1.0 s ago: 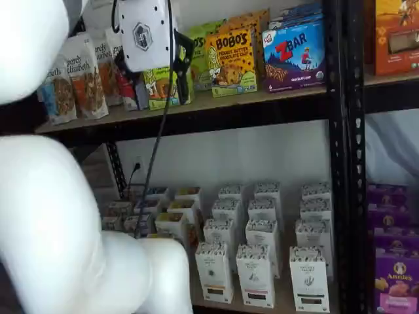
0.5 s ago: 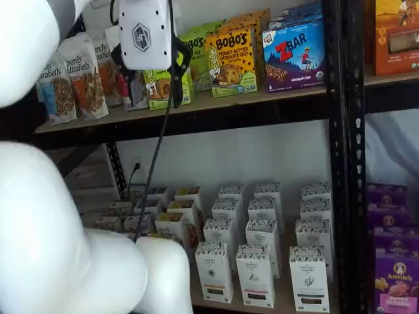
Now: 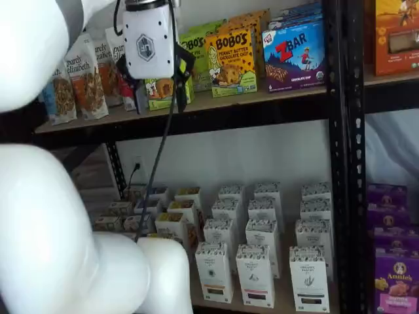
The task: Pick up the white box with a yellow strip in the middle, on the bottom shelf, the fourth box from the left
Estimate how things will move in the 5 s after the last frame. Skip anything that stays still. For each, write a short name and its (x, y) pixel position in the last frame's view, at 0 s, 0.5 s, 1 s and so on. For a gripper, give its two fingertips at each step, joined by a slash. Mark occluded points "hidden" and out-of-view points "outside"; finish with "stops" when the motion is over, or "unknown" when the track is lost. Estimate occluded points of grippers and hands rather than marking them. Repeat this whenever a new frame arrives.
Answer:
gripper: (143, 105)/(180, 105) (152, 121)/(187, 120) (163, 139)/(196, 138) (169, 150)/(201, 149) (169, 157)/(200, 156) (168, 167)/(198, 168) (164, 178)/(192, 179) (164, 188)/(191, 188) (173, 197)/(199, 196) (179, 209)/(204, 209) (183, 219)/(207, 219)

